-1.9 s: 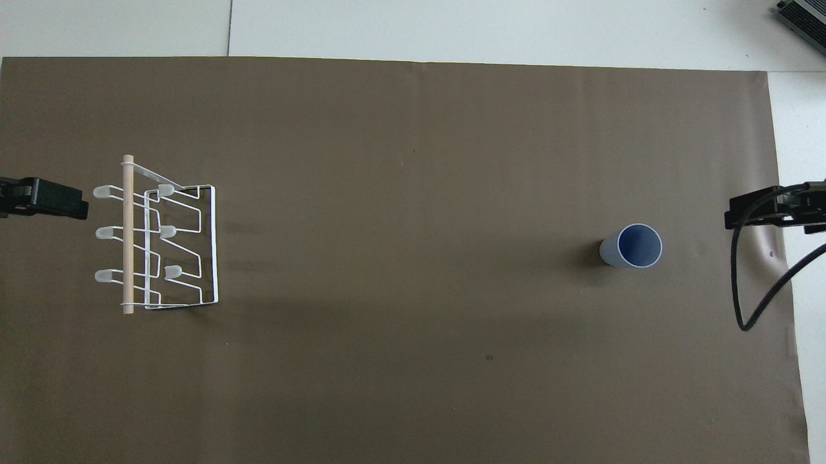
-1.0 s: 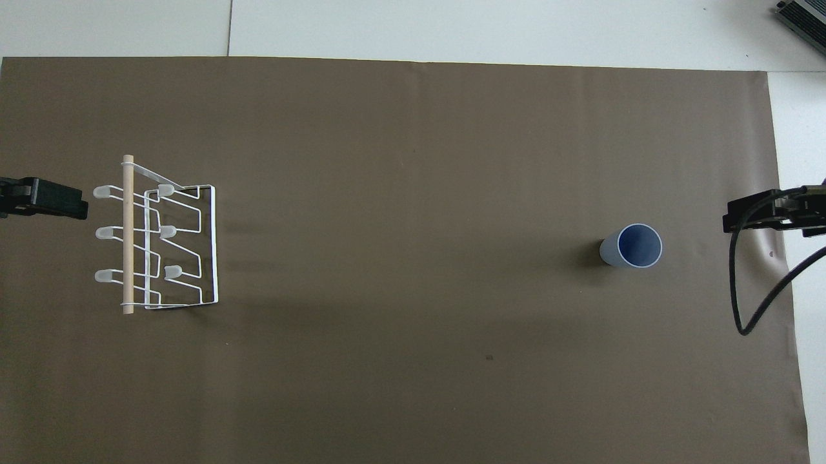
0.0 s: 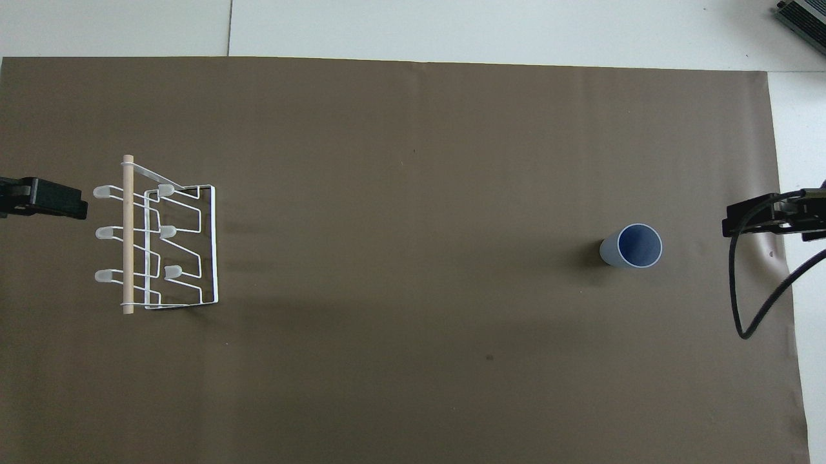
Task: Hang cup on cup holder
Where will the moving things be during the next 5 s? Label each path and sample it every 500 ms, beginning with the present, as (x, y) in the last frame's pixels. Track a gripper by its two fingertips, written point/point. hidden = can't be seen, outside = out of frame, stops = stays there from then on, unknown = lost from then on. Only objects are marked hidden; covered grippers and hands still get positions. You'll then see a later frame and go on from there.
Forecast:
robot's left gripper: (78, 209)/(3, 208) (77, 209)/(2, 208) (78, 209)/(3, 208) (79, 209)/(4, 208) (79, 210)/(5, 208) (81, 210)/(7, 208) (82, 210)/(8, 208) (85, 210)/(10, 208) (85, 207)/(11, 205) (89, 204)/(14, 202) (92, 203)/(17, 200)
robot's right gripper: (805, 232)/(730, 228) (802, 235)/(728, 231) (801, 236)/(727, 231) (802, 235)/(728, 231) (789, 227)/(718, 229) (726, 225)/(669, 235) (693, 230)/(648, 247) (690, 224)/(645, 241) (678, 231)/(643, 244) (658, 239)/(649, 243) (653, 229)/(651, 230)

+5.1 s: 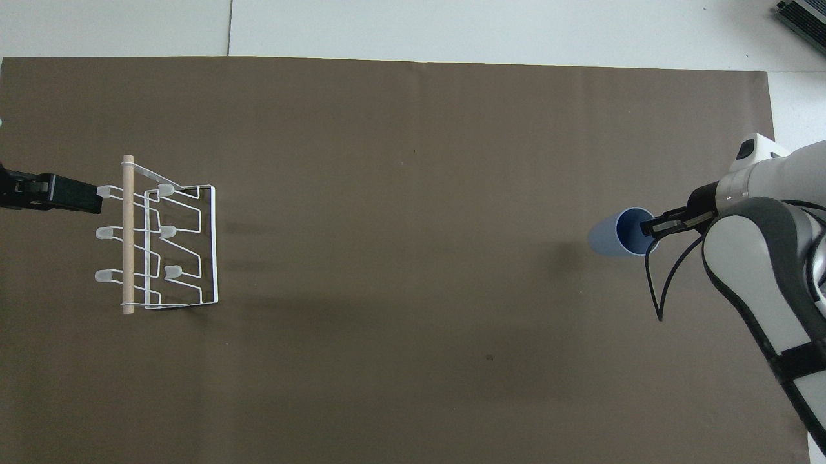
blue plastic cup: (623, 232) (579, 230) (532, 247) (476, 268) (446, 280) (438, 283) (434, 283) (430, 286) stops
robot's left gripper: (92, 203)/(18, 200) (133, 212)/(62, 198) (183, 221)/(134, 182) (273, 263)/(254, 200) (349, 298)/(340, 230) (363, 306)/(355, 237) (404, 332)/(389, 262) (412, 334)/(394, 266) (423, 330)/(402, 262) (424, 317)/(406, 263) (426, 320)/(406, 267)
robot's right gripper: (648, 227)/(646, 227) (604, 223)/(603, 224) (558, 245)/(557, 245) (497, 269)/(497, 269) (464, 285)/(464, 284) (463, 288)/(463, 287) (456, 287)/(456, 286) stops

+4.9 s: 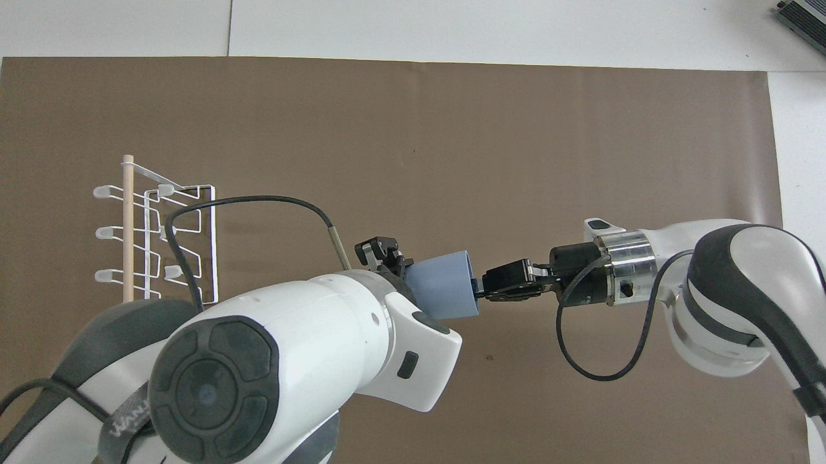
blue plastic cup: (432, 287) (416, 295) (327, 263) (257, 250) hidden hidden hidden hidden hidden (112, 183) (129, 184)
robot's left gripper: (425, 318)/(406, 265) (412, 327)/(390, 276) (318, 292)/(293, 246) (240, 285)/(214, 238) (143, 258)/(119, 206) (113, 260)/(89, 205) (95, 253)/(73, 196) (79, 242)/(60, 183) (115, 222)/(110, 168) (106, 207)/(109, 157) (129, 206)/(134, 159)
robot's right gripper: (455, 290)/(455, 290) (476, 285)/(473, 273) (557, 263)/(535, 252) (619, 237)/(577, 236) (684, 212)/(632, 215) (776, 217)/(710, 215) (814, 229)/(742, 226) (808, 235)/(735, 232) stops

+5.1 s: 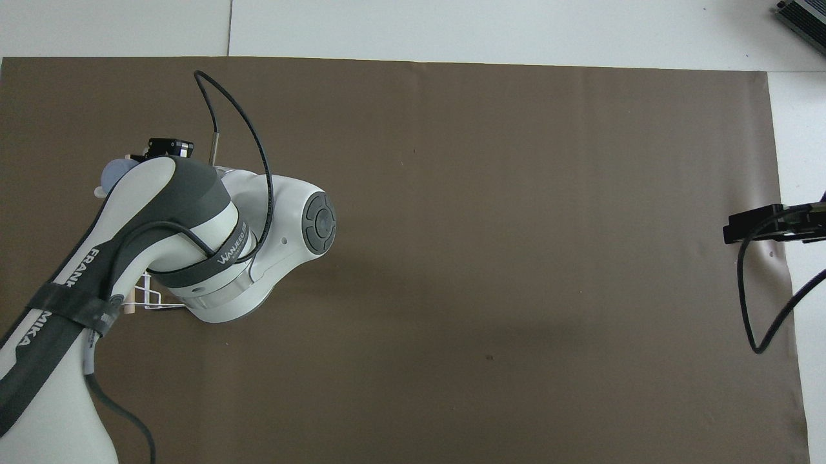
blue plastic cup: (133, 184) (141, 187) hidden hidden (185, 202) stops
robot's left gripper: (130, 206)/(134, 159) (136, 206)/(141, 160) (140, 211)/(146, 154) (160, 213)/(144, 152) (171, 230)/(119, 187) (137, 236)/(69, 213) (98, 222)/(25, 212) (53, 216)/outside (59, 217)/outside (58, 215)/outside (68, 215)/outside

